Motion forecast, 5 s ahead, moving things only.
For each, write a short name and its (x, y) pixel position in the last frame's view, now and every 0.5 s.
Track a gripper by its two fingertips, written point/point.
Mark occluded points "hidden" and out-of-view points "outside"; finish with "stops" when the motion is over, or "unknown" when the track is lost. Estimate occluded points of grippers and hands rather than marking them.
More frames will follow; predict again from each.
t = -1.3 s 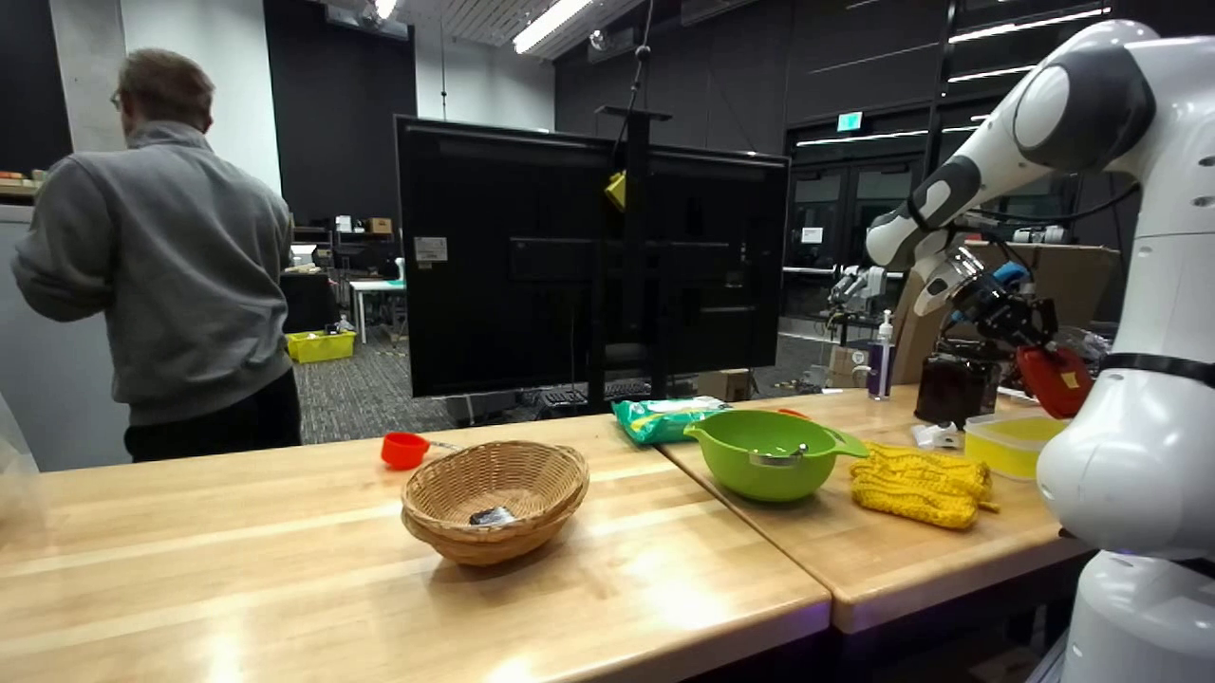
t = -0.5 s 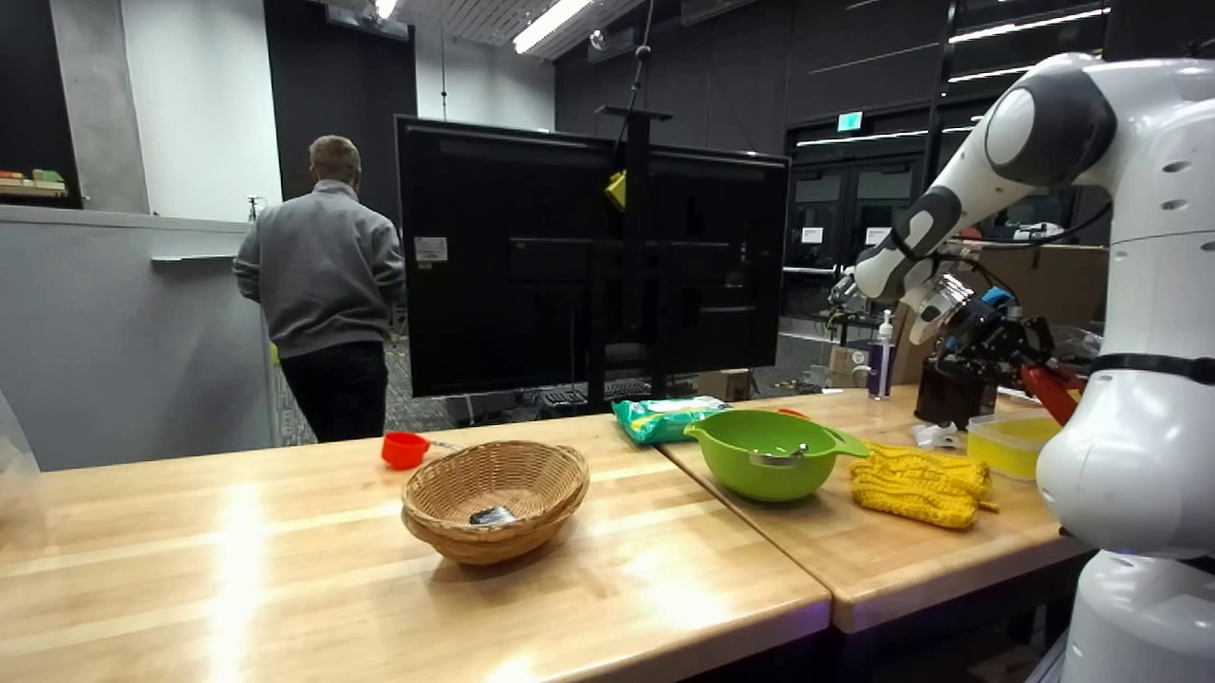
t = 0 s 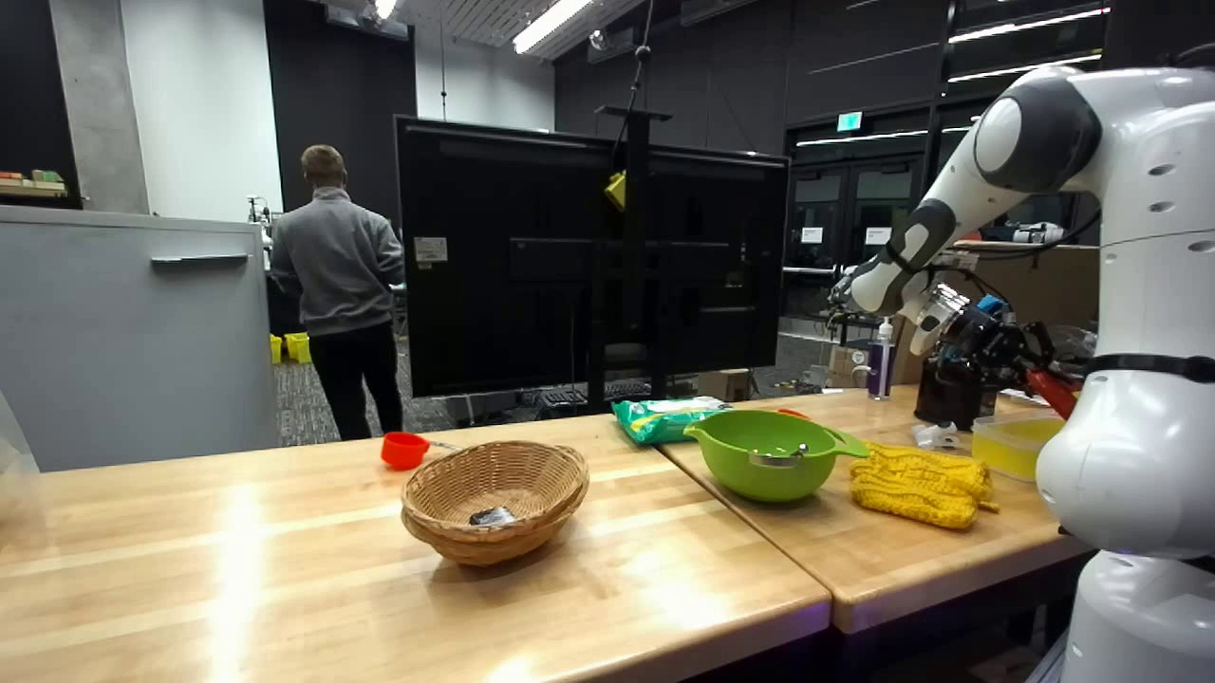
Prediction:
red bowl: (1056, 398) (1050, 404) (1045, 411) (1040, 415) stops
gripper: (1066, 388)/(1072, 383) (1062, 392)/(1067, 386) (1055, 397)/(1061, 391) (1037, 412)/(1062, 386) (1017, 416)/(1057, 376) (1004, 407)/(1048, 372) (991, 395)/(1039, 366) (982, 380)/(1036, 358) (984, 363)/(1042, 345) (993, 347)/(1053, 334) (1008, 331)/(1072, 322)

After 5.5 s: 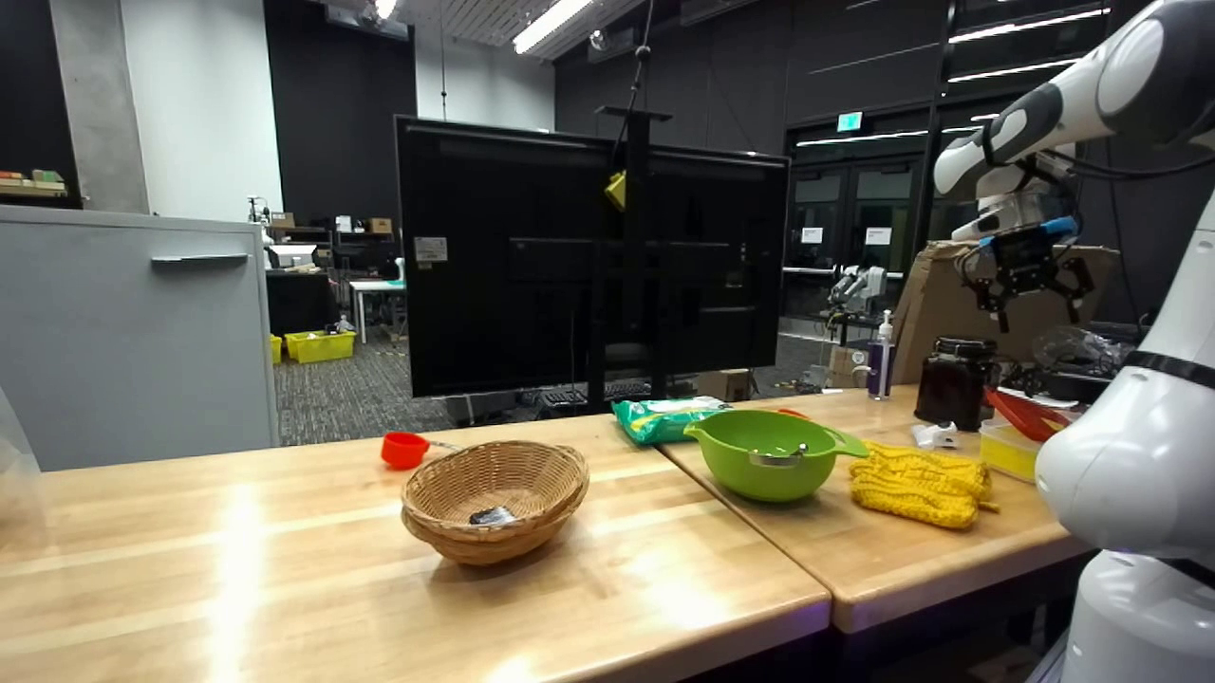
gripper: (1010, 330)/(1074, 321) (960, 343)/(1021, 333) (894, 354)/(952, 346) (898, 354)/(957, 347) (898, 354)/(957, 347) (891, 356)/(951, 348) (893, 355)/(955, 344) (892, 365)/(950, 356) (885, 386)/(935, 375) (886, 386)/(936, 375) (869, 382)/(924, 379)

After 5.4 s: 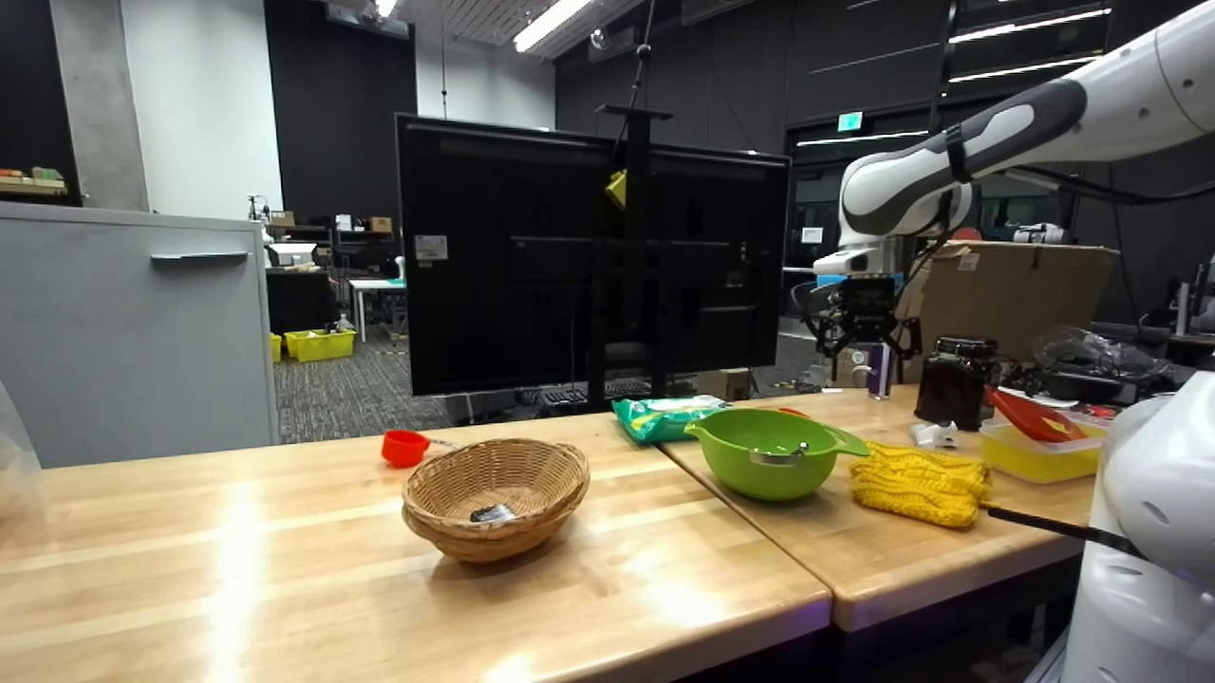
gripper: (837, 381)/(896, 382) (833, 385)/(891, 385) (822, 382)/(876, 391) (824, 393)/(867, 409) (820, 396)/(853, 414) (819, 397)/(847, 415) (812, 395)/(831, 412) (813, 402)/(821, 419) (826, 415)/(829, 430) (834, 422)/(836, 436) (830, 435)/(830, 447)

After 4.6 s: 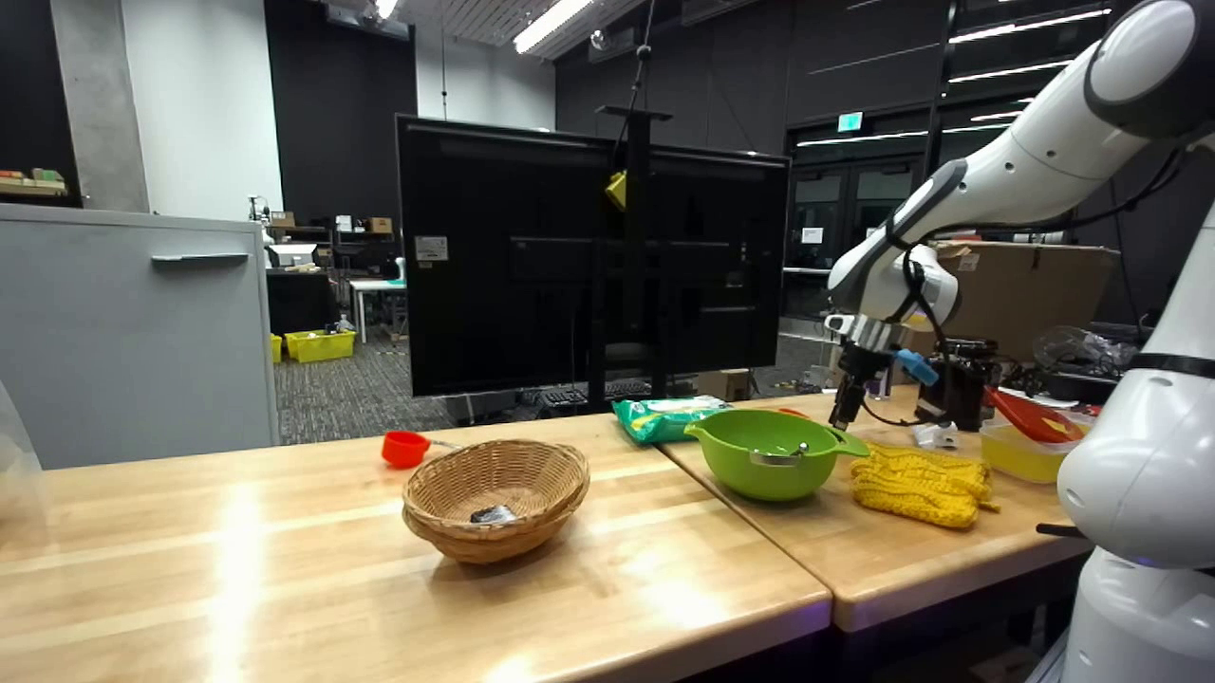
red measuring cup with metal handle: (794, 421) (794, 421) (793, 420) (791, 417) (794, 414) (803, 404) (812, 395) (836, 385) (860, 386) (861, 391) (855, 395)
gripper: (834, 424)/(835, 438) (829, 435)/(828, 446) (826, 435)/(825, 441) (822, 437)/(821, 439) (827, 434)/(827, 437) (834, 421)/(834, 424) (846, 401)/(846, 404) (871, 387)/(871, 390) (900, 384)/(901, 388) (906, 385)/(908, 389) (885, 388)/(888, 393)

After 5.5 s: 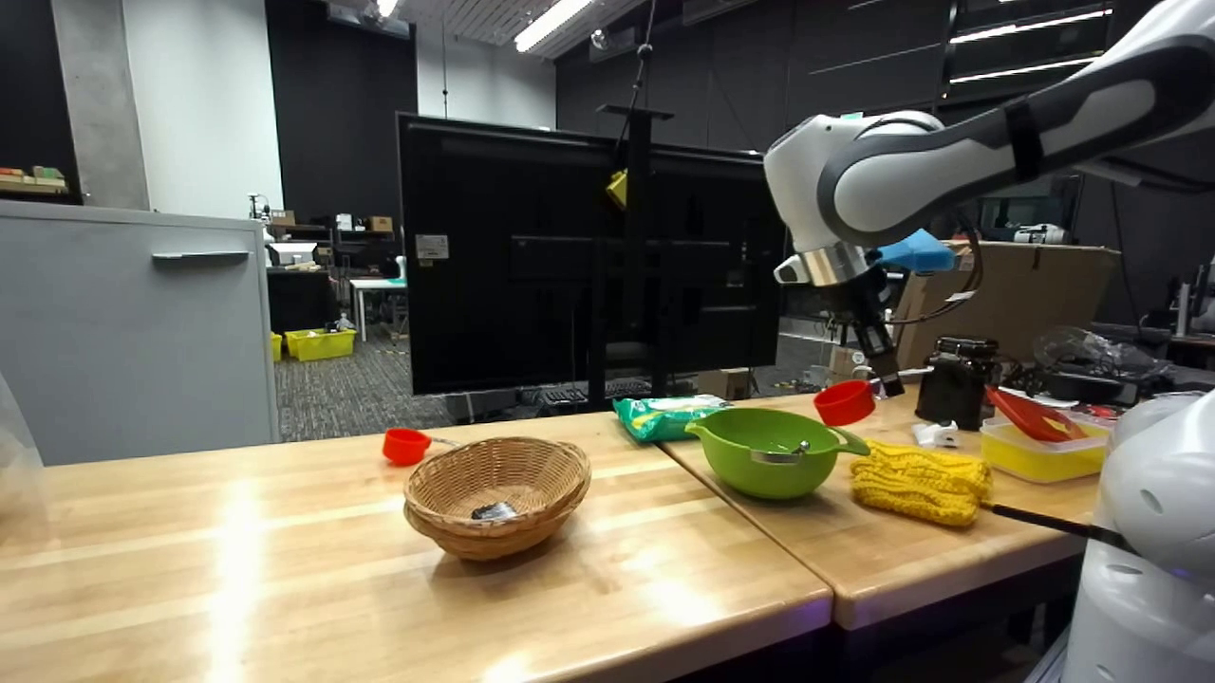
red measuring cup with metal handle: (849, 400) (839, 398) (832, 396) (835, 390) (838, 385) (837, 382) (835, 379) (832, 376) (826, 374) stops
gripper: (890, 387)/(893, 392) (887, 377)/(890, 382) (862, 375)/(865, 379) (859, 367)/(862, 371) (863, 351)/(866, 354) (858, 347)/(861, 350) (849, 342)/(853, 344) (840, 334)/(843, 336) (830, 331)/(832, 333) (820, 334)/(822, 335) (815, 340)/(817, 340)

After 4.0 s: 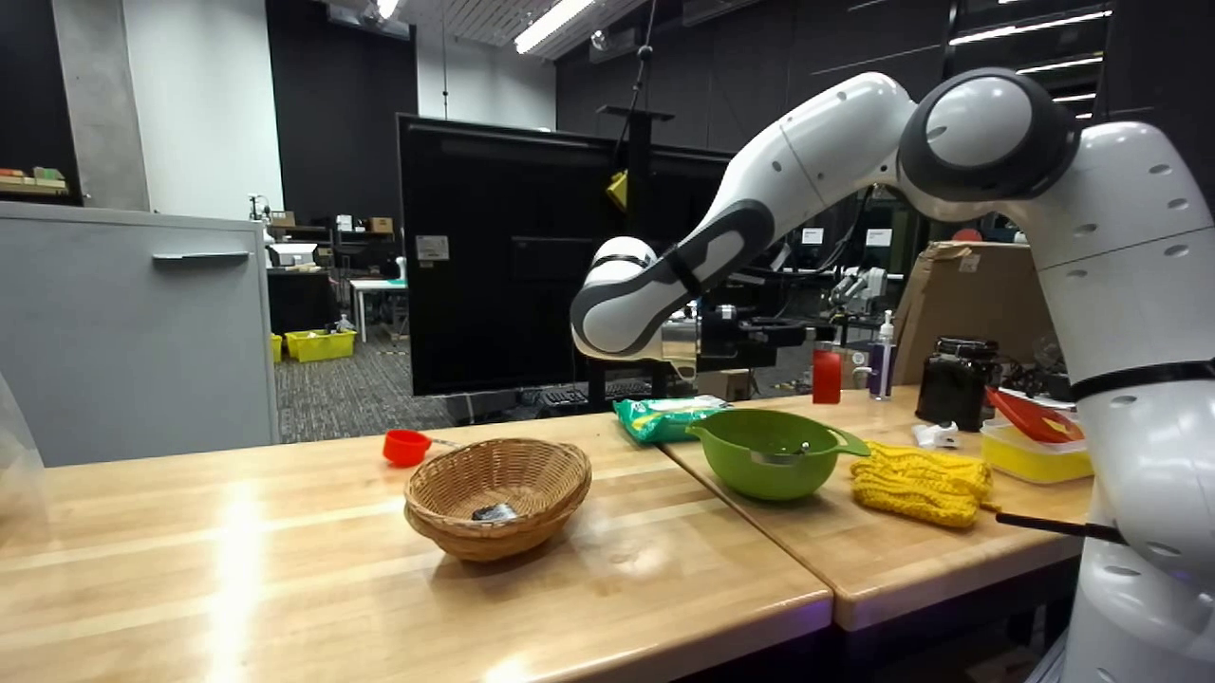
red measuring cup with metal handle: (826, 374) (824, 377) (823, 381) (820, 381) (812, 374) (805, 367) (797, 370) (793, 383) (798, 399) (801, 386) (804, 377)
gripper: (830, 331)/(832, 333) (820, 334)/(822, 335) (815, 340)/(817, 340) (810, 340)/(811, 340) (799, 335)/(800, 334) (790, 328)/(791, 326) (786, 324)/(786, 322) (797, 345)/(798, 343) (818, 368)/(819, 366) (833, 361)/(834, 360) (840, 366)/(842, 366)

